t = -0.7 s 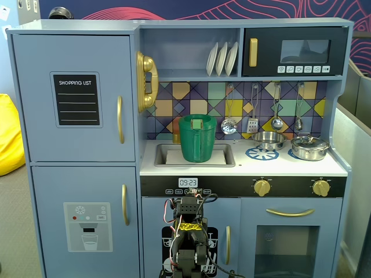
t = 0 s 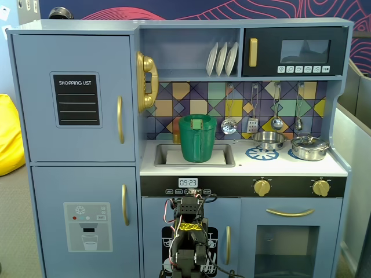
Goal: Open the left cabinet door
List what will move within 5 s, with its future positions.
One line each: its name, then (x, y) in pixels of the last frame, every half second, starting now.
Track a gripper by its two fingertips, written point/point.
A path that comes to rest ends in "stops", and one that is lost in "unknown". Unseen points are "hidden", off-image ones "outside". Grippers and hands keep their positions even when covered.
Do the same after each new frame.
blue cabinet door with shopping list: (77, 98) (77, 98) (77, 98) (77, 98) (74, 100) (72, 102) (74, 101) (71, 103) (52, 110) (45, 114) (45, 114)
gripper: (198, 251)/(197, 251) (175, 206)/(172, 207) (138, 158)/(132, 160) (128, 129)/(115, 133) (111, 125)/(98, 131) (96, 129)/(86, 137) (145, 132)/(133, 138) (149, 133)/(139, 137) (101, 142)/(95, 149) (152, 155)/(144, 158) (191, 216)/(183, 215)

